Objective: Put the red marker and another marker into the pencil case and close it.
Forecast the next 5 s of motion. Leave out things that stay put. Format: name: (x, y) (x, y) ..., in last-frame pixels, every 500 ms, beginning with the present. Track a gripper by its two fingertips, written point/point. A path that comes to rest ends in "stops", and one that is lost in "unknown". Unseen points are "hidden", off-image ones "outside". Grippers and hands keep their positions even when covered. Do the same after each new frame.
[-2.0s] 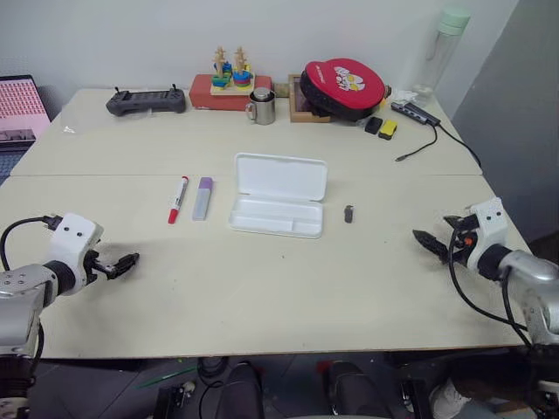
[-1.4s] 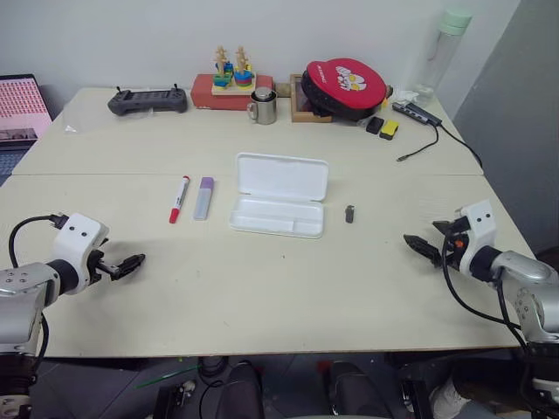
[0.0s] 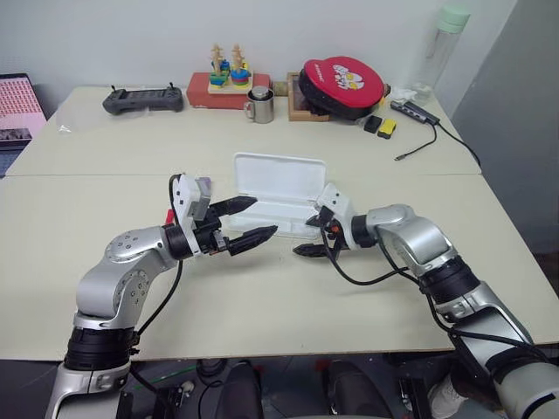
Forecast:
white plastic pencil case: (279, 196) (281, 196) (283, 200) (275, 217) stops
red and white marker: (178, 199) (178, 199) (178, 199) (178, 199) (178, 199) (177, 199) (171, 187) (169, 136) (293, 201) (281, 234) (282, 235)
left gripper: (278, 228)/(258, 200) (274, 223)/(252, 196) (270, 222)/(248, 196) (249, 222)/(224, 202) (197, 200)/(164, 197) (181, 207)/(151, 209) (172, 200)/(161, 200) (169, 155)/(162, 155) (281, 207)/(278, 196) (270, 230)/(271, 218) (269, 167)/(250, 141)
right gripper: (293, 251)/(305, 223) (290, 247)/(297, 229) (292, 242)/(295, 236) (288, 257)/(290, 247) (270, 237)/(278, 212) (265, 207)/(283, 177) (265, 191)/(284, 158) (281, 185)/(300, 152) (321, 193)/(343, 161) (324, 213)/(348, 182) (309, 198)/(332, 166)

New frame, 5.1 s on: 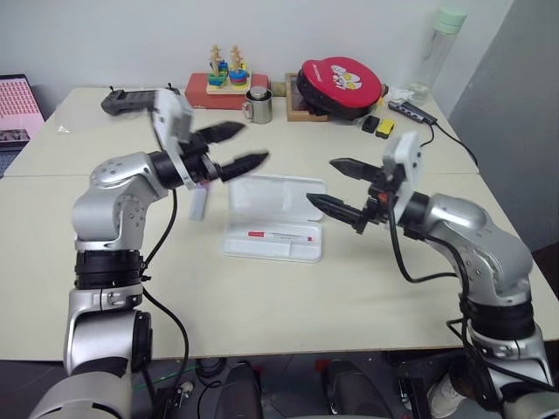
purple highlighter: (203, 198) (203, 198) (204, 197) (207, 176) (216, 161) (235, 196) (255, 231) (260, 245) stops
left gripper: (269, 155)/(245, 126) (199, 170)/(163, 172) (217, 205)/(193, 204) (213, 186)/(199, 186) (220, 173)/(208, 171) (234, 206)/(227, 197) (248, 238)/(246, 223) (264, 244)/(262, 220) (293, 229)/(288, 191) (320, 219)/(304, 185) (302, 228)/(289, 195)
right gripper: (306, 195)/(329, 162) (276, 184)/(295, 148) (277, 187)/(296, 150) (283, 187)/(302, 149) (291, 191)/(310, 153) (300, 209)/(318, 170) (308, 226)/(325, 187) (318, 227)/(338, 195) (335, 213)/(363, 199) (339, 217)/(356, 200) (340, 212)/(346, 206)

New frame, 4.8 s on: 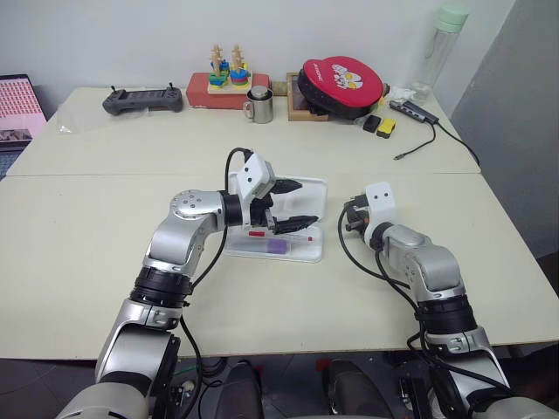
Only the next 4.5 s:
white plastic pencil case: (277, 217) (277, 217) (277, 217) (277, 217) (277, 217) (277, 217) (273, 222) (270, 238) stops
small dark gray eraser: (348, 211) (333, 204) (305, 237) (310, 250) (307, 252) (307, 252) (307, 252) (307, 252) hidden hidden
left gripper: (319, 218)/(303, 185) (278, 244)/(267, 209) (269, 253)/(260, 217) (270, 251)/(260, 216) (250, 200)/(226, 174) (218, 186)/(189, 166) (218, 200)/(191, 176) (227, 215)/(202, 190) (219, 217)/(193, 197) (181, 216)/(148, 204)
right gripper: (345, 214)/(352, 208) (333, 210)/(337, 204) (304, 242)/(308, 236) (307, 257)/(314, 241) (297, 189)/(312, 163) (299, 161)/(303, 156) (290, 179)/(293, 175) (293, 223)/(295, 219) (306, 229)/(312, 224) (356, 220)/(375, 207)

